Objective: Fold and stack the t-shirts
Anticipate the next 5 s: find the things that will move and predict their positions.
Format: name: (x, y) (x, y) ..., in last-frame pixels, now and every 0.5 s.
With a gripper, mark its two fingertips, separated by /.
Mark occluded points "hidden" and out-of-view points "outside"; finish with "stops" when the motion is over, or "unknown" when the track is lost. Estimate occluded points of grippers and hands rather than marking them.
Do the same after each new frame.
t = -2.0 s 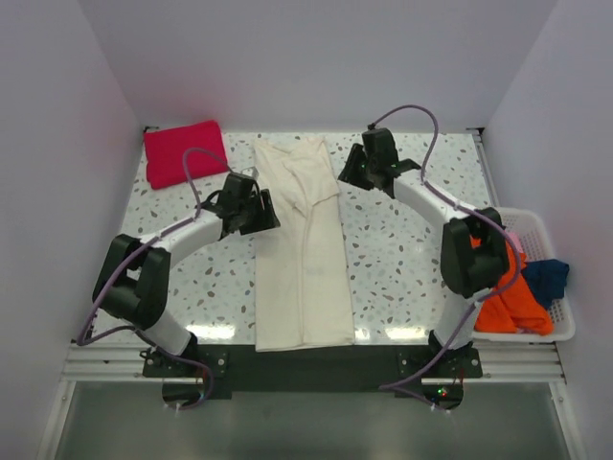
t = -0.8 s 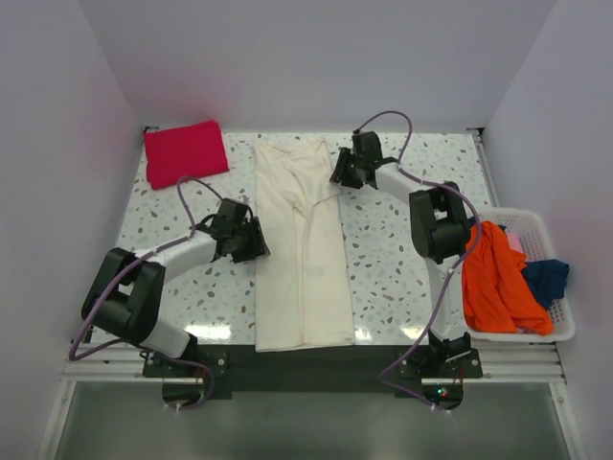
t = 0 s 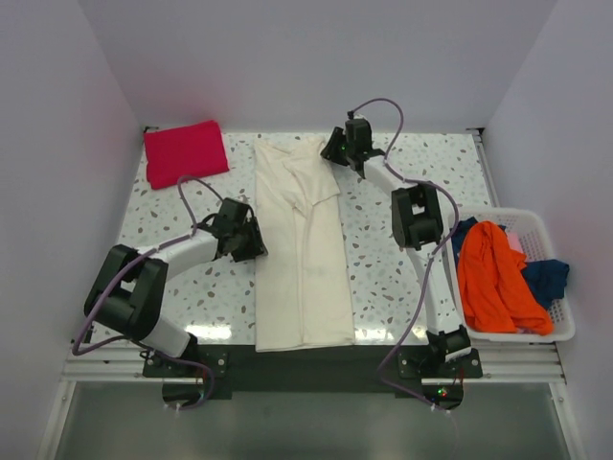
cream t-shirt: (302, 245) (303, 244) (306, 242) (307, 241) (307, 241) (307, 241) (307, 241) (310, 238) stops
robot's left gripper: (255, 256)/(266, 252) (256, 255)/(267, 252) (263, 253)/(273, 250) (269, 253)/(277, 251) (269, 253)/(277, 251) (269, 253)/(277, 251) (269, 254)/(278, 251) (270, 254)/(278, 252) (271, 254)/(280, 252) stops
robot's right gripper: (322, 154)/(329, 156) (331, 155)/(331, 155) (340, 153)/(340, 154) (341, 150)/(349, 154) (331, 151)/(347, 155) (292, 162)/(302, 162) (293, 169)/(302, 170) (300, 164)/(310, 165) (301, 159)/(313, 162) (328, 141)/(340, 146) (354, 184)/(365, 189)

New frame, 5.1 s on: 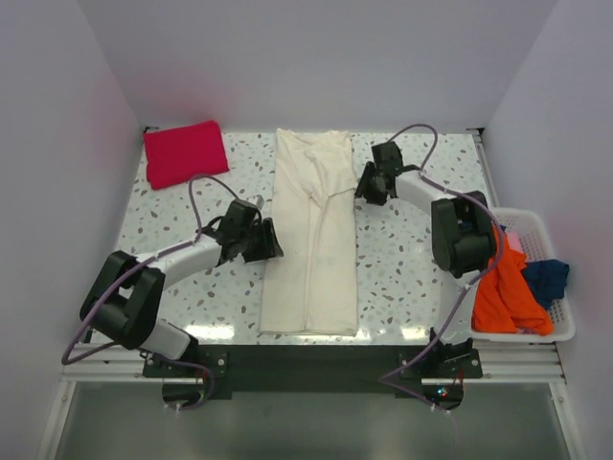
cream t-shirt: (311, 235) (311, 235) (311, 235) (311, 235) (312, 235) (314, 237) (315, 231) (314, 218) (314, 208) (314, 202) (314, 200)
robot's left gripper: (268, 257)/(282, 254) (251, 291)/(265, 287) (255, 318)/(268, 314) (257, 328)/(266, 325) (260, 330)/(265, 329) (266, 332)/(266, 332) (273, 328)/(273, 328) (285, 267)/(285, 267) (283, 237)/(283, 237) (282, 218)/(282, 218) (281, 214)/(281, 214)
robot's right gripper: (357, 196)/(368, 200) (369, 276)/(381, 279) (361, 326)/(374, 330) (354, 328)/(365, 332) (351, 330)/(359, 333) (356, 332)/(356, 332) (361, 315)/(361, 315) (346, 268)/(346, 269) (347, 229)/(347, 229) (348, 213)/(348, 213) (350, 211)/(350, 211)

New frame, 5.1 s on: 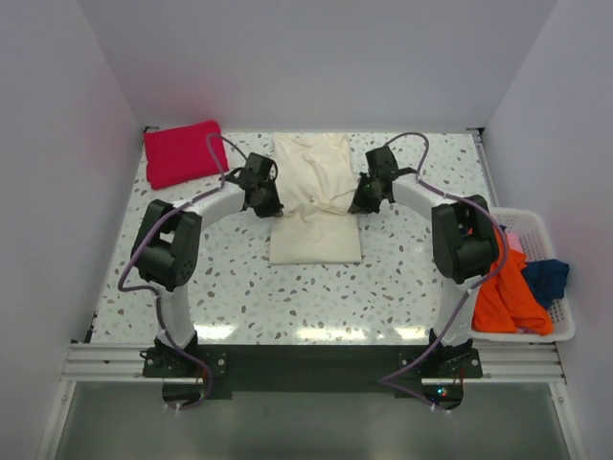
cream t-shirt: (314, 199) (316, 199) (316, 199) (316, 199) (316, 199) (316, 199) (316, 199) (314, 201) (311, 218) (307, 242) (306, 245)
robot's left gripper: (281, 213)/(281, 213) (271, 204)/(285, 200) (297, 208)/(298, 208) (298, 207)/(299, 207) (290, 204)/(291, 204) (290, 204)/(291, 204) (290, 204)/(291, 203) (290, 204)/(290, 204) (284, 222)/(285, 222) (277, 260)/(278, 260) (278, 231)/(288, 228)
robot's right gripper: (351, 211)/(351, 211) (349, 202)/(361, 208) (321, 207)/(327, 208) (319, 203)/(324, 204) (329, 197)/(334, 198) (340, 194)/(347, 196) (344, 191)/(351, 193) (349, 205)/(356, 206) (347, 225)/(355, 226) (360, 271)/(368, 272) (353, 239)/(362, 241)

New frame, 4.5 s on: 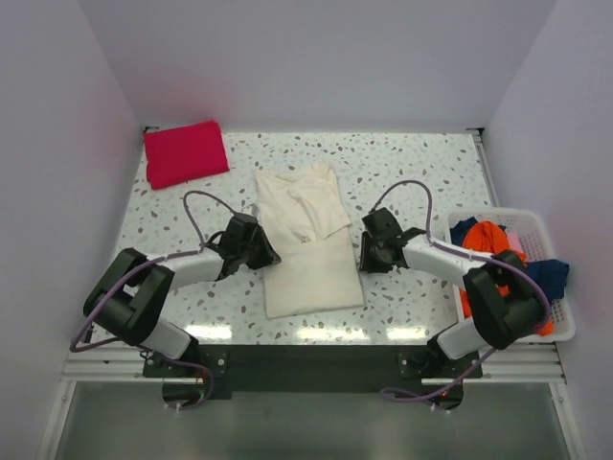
robot's left gripper: (278, 259)/(279, 258) (276, 236)/(286, 234) (289, 204)/(297, 203) (290, 204)/(299, 203) (287, 201)/(295, 199) (288, 195)/(294, 194) (288, 195)/(288, 195) (288, 195)/(288, 195) (287, 195)/(287, 195) (277, 196)/(284, 194) (262, 187)/(272, 183)
robot's right gripper: (360, 269)/(368, 270) (355, 246)/(364, 247) (343, 211)/(352, 213) (341, 213)/(349, 215) (337, 216)/(345, 218) (335, 218)/(342, 220) (337, 221)/(341, 222) (338, 220)/(338, 220) (334, 222)/(335, 223) (313, 213)/(314, 213) (281, 232)/(282, 232)

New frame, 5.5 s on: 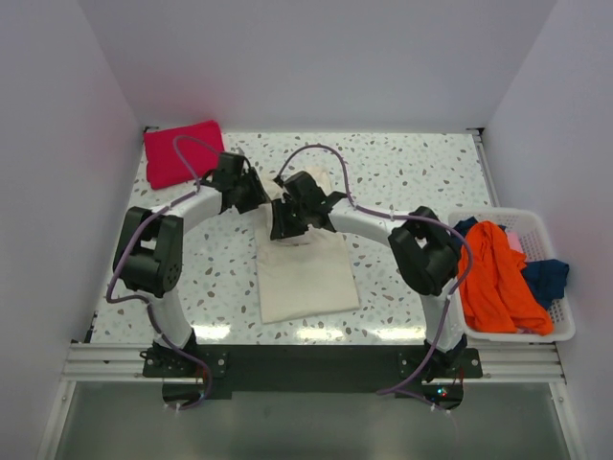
robot's left gripper: (258, 206)/(270, 200) (267, 207)/(272, 204) (272, 197)/(273, 197) (267, 197)/(270, 195) (261, 192)/(271, 187) (282, 214)/(285, 213) (279, 237)/(280, 237) (279, 237)/(280, 237) (279, 237)/(280, 237) (278, 224)/(280, 224) (269, 238)/(273, 237)
robot's right gripper: (272, 238)/(279, 236) (295, 213)/(307, 213) (305, 204)/(316, 205) (311, 189)/(320, 191) (316, 186)/(324, 189) (319, 186)/(328, 189) (310, 217)/(320, 219) (301, 235)/(307, 235) (304, 243)/(311, 242) (309, 225)/(321, 224) (323, 237)/(334, 236)

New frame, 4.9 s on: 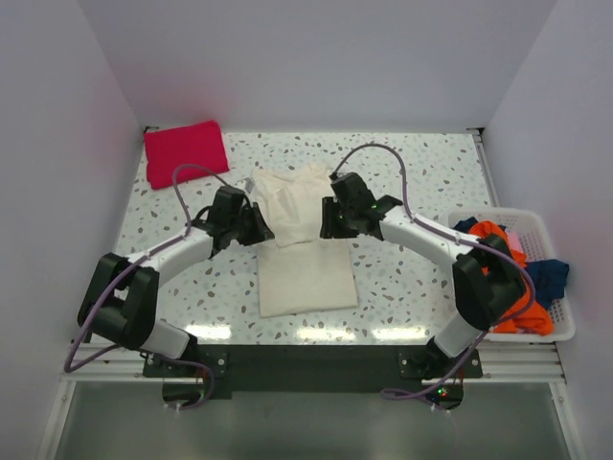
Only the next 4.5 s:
robot's left gripper: (270, 236)/(273, 235) (266, 246)/(268, 245) (259, 245)/(265, 243) (247, 261)/(258, 256) (244, 304)/(256, 298) (255, 314)/(264, 309) (258, 316)/(266, 311) (263, 314)/(266, 313) (262, 310)/(262, 310) (261, 313)/(261, 313)
robot's right gripper: (321, 234)/(332, 234) (335, 267)/(346, 267) (340, 275)/(351, 276) (351, 298)/(364, 300) (349, 304)/(362, 307) (351, 303)/(362, 306) (348, 302)/(358, 306) (349, 303)/(353, 304) (351, 300)/(352, 300) (357, 311)/(358, 311)

